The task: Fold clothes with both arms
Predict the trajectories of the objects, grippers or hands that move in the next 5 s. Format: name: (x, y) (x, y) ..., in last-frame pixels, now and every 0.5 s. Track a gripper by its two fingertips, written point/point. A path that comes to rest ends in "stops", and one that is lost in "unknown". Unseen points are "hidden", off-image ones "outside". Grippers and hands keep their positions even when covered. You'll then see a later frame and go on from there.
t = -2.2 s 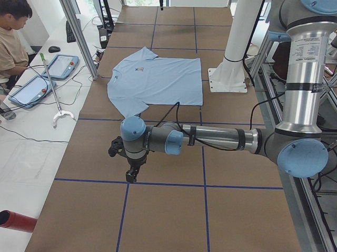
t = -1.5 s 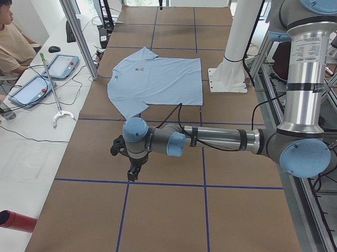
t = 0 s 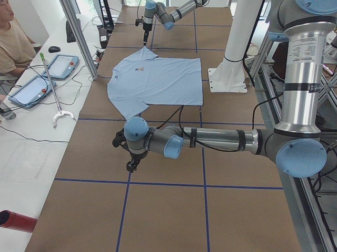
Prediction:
robot's left gripper: (135, 168)/(145, 153) (134, 168)/(145, 153) (134, 167)/(145, 153) (134, 167)/(145, 152) (133, 166)/(144, 152) (133, 166)/(144, 152) (133, 166)/(144, 152) (133, 164)/(144, 150) (133, 162)/(144, 148) (129, 151)/(138, 136) (125, 118)/(130, 105)
robot's right gripper: (145, 46)/(146, 42) (146, 48)/(146, 46) (146, 49)/(146, 47) (144, 48)/(145, 46) (144, 47)/(144, 46) (145, 48)/(145, 47) (145, 48)/(145, 48) (141, 52)/(141, 51) (137, 60)/(137, 60) (134, 63)/(135, 61) (139, 56)/(142, 53)

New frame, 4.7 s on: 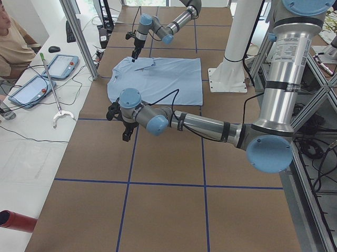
robot's left gripper: (128, 141)/(135, 126) (122, 111)/(127, 98) (118, 115)/(123, 104) (117, 116)/(121, 106) (120, 118)/(123, 110) (122, 122)/(124, 115) (126, 122)/(128, 115) (127, 118)/(128, 117) (129, 109)/(129, 109) (134, 95)/(134, 95) (131, 92)/(131, 92)
robot's right gripper: (134, 63)/(136, 60) (142, 52)/(145, 50) (145, 49)/(148, 47) (147, 49)/(150, 46) (148, 45)/(151, 42) stops

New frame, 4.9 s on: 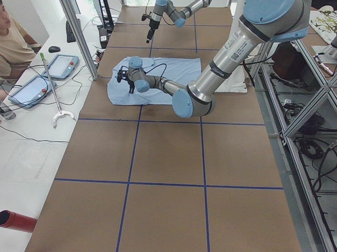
robot's left gripper: (132, 92)/(132, 92) (131, 91)/(131, 91) (136, 91)/(137, 82) (149, 87)/(150, 76) (155, 87)/(156, 76) (162, 87)/(161, 75) (166, 89)/(165, 77) (168, 90)/(167, 79) (168, 88)/(168, 78) (169, 85)/(168, 75) (171, 86)/(170, 74)
robot's right gripper: (148, 44)/(150, 40) (147, 44)/(150, 41) (150, 49)/(152, 46) (160, 56)/(164, 53) (176, 56)/(181, 53) (186, 58)/(191, 55) (191, 61)/(196, 57) (194, 62)/(198, 57) (196, 62)/(197, 60) (197, 60)/(197, 60) (197, 61)/(200, 57)

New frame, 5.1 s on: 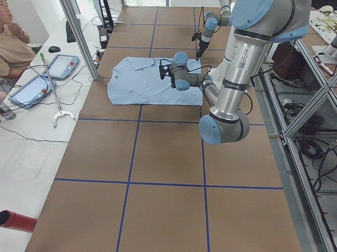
robot's left gripper: (171, 86)/(170, 74) (172, 87)/(170, 75) (172, 87)/(169, 76) (177, 83)/(175, 72) (194, 96)/(192, 86) (202, 103)/(200, 93) (205, 104)/(203, 95) (204, 104)/(202, 97) (203, 105)/(201, 98) (203, 106)/(201, 100) (202, 102)/(202, 102)

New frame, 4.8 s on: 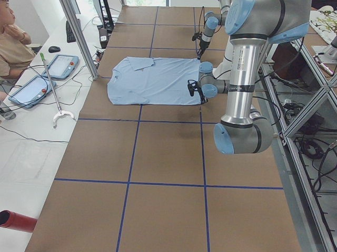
light blue t-shirt: (154, 81) (156, 80) (159, 79) (157, 79) (154, 80) (150, 80) (144, 80) (142, 80) stops
robot's left gripper: (202, 104)/(201, 101) (203, 99)/(203, 99) (205, 93)/(205, 93) (208, 82)/(208, 82) (191, 79)/(191, 79) (163, 85)/(163, 85) (137, 91)/(137, 90) (127, 93)/(127, 93) (124, 96)/(124, 96) stops
robot's right gripper: (199, 60)/(199, 60) (199, 59)/(199, 59) (203, 54)/(203, 54) (204, 49)/(204, 49) (187, 48)/(187, 47) (165, 49)/(166, 49) (143, 52)/(143, 52) (135, 53)/(135, 53) (135, 54)/(135, 54) stops

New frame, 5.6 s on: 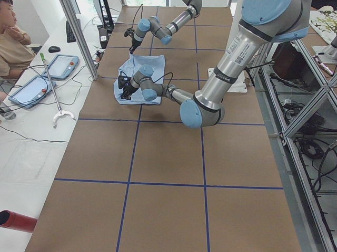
light blue t-shirt: (140, 80) (140, 80) (140, 80) (140, 80) (140, 80) (143, 79) (152, 75) (164, 72) (178, 70) (185, 69) (185, 69)
robot's left gripper: (122, 99)/(122, 97) (122, 98)/(122, 95) (123, 95)/(123, 91) (123, 94)/(123, 90) (123, 93)/(123, 89) (124, 94)/(123, 90) (124, 93)/(124, 89) (131, 90)/(131, 87) (138, 83)/(138, 78) (153, 79)/(153, 72) (170, 88)/(166, 80)
robot's right gripper: (132, 54)/(132, 54) (132, 54)/(134, 52) (149, 52)/(152, 50) (157, 55)/(161, 54) (160, 58)/(164, 56) (163, 58)/(163, 57) (170, 53)/(170, 53) (196, 50)/(196, 50) (216, 52)/(216, 52) (204, 53)/(207, 50) (183, 53)/(188, 51)

